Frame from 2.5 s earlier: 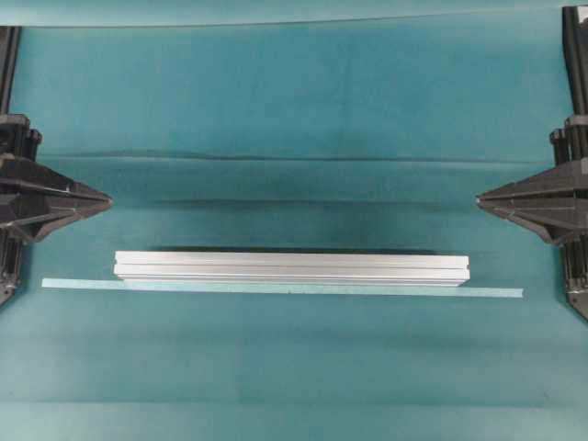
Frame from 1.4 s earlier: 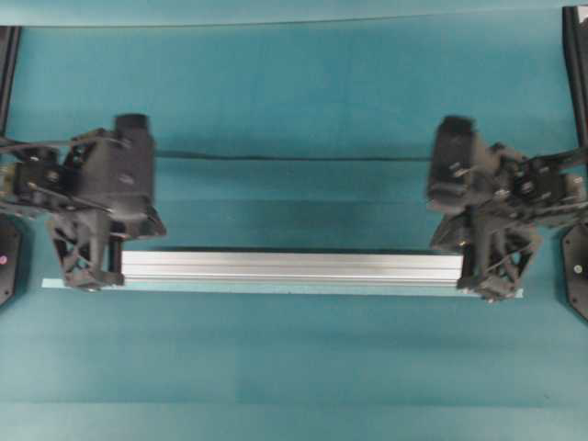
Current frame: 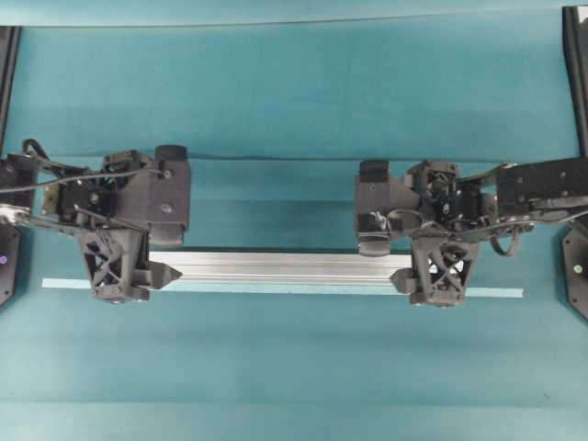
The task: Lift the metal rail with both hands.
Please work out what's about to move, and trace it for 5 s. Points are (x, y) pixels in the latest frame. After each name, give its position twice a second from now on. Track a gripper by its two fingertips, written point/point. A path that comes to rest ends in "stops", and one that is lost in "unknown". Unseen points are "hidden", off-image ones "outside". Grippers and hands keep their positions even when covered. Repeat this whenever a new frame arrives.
silver metal rail: (292, 268) (292, 268) (292, 268) (292, 268) (292, 268) (293, 268) (292, 261) (288, 243) (286, 219) (288, 191) (288, 176)
robot's left gripper: (199, 218)/(193, 282) (212, 231)/(209, 291) (220, 238)/(216, 296) (216, 239)/(214, 295) (214, 257)/(212, 288) (213, 263)/(212, 284) (211, 258)/(209, 280) (199, 238)/(198, 262) (178, 213)/(177, 240) (174, 188)/(173, 218) (178, 170)/(177, 202)
robot's right gripper: (387, 286)/(388, 226) (380, 290)/(382, 233) (375, 294)/(377, 238) (383, 297)/(385, 244) (380, 287)/(380, 256) (382, 286)/(382, 263) (381, 283)/(382, 259) (393, 259)/(394, 233) (400, 245)/(400, 216) (419, 222)/(420, 189) (428, 209)/(430, 174)

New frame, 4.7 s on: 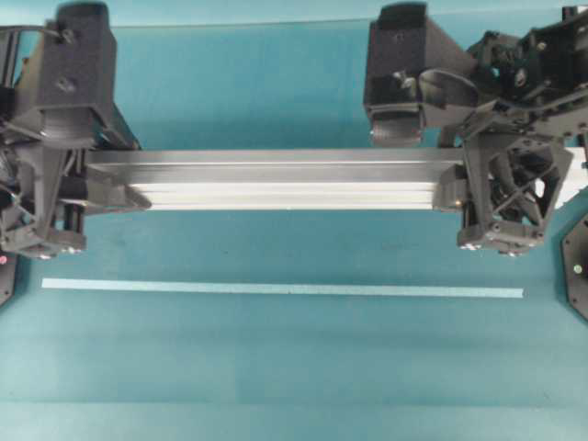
silver metal rail: (288, 179) (288, 174) (290, 184) (286, 218) (288, 234) (291, 250) (292, 264) (292, 266) stops
robot's left gripper: (178, 175)/(177, 207) (178, 167)/(177, 199) (183, 174)/(181, 206) (192, 211)/(191, 237) (208, 232)/(207, 256) (213, 244)/(212, 266) (217, 251)/(216, 272) (216, 260)/(216, 281) stops
robot's right gripper: (427, 211)/(429, 177) (428, 208)/(430, 174) (426, 219)/(428, 186) (399, 242)/(401, 214) (388, 259)/(390, 234) (377, 269)/(379, 246) (377, 285)/(379, 262) stops

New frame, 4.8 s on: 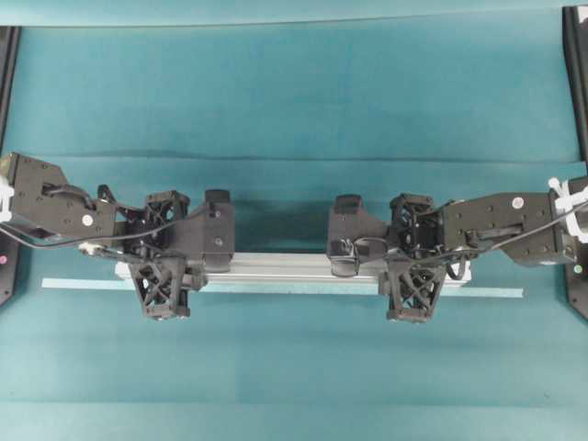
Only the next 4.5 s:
robot's left gripper: (221, 261)/(219, 282) (219, 261)/(218, 283) (219, 250)/(215, 301) (222, 244)/(218, 300) (216, 223)/(211, 286) (182, 202)/(176, 270) (166, 175)/(161, 250) (136, 157)/(128, 236) (125, 151)/(116, 232) unknown
robot's right gripper: (376, 286)/(377, 263) (376, 286)/(379, 264) (375, 293)/(380, 258) (372, 301)/(381, 247) (377, 266)/(388, 207) (411, 243)/(419, 180) (442, 234)/(447, 167) (465, 217)/(469, 146) (471, 211)/(475, 140) unknown

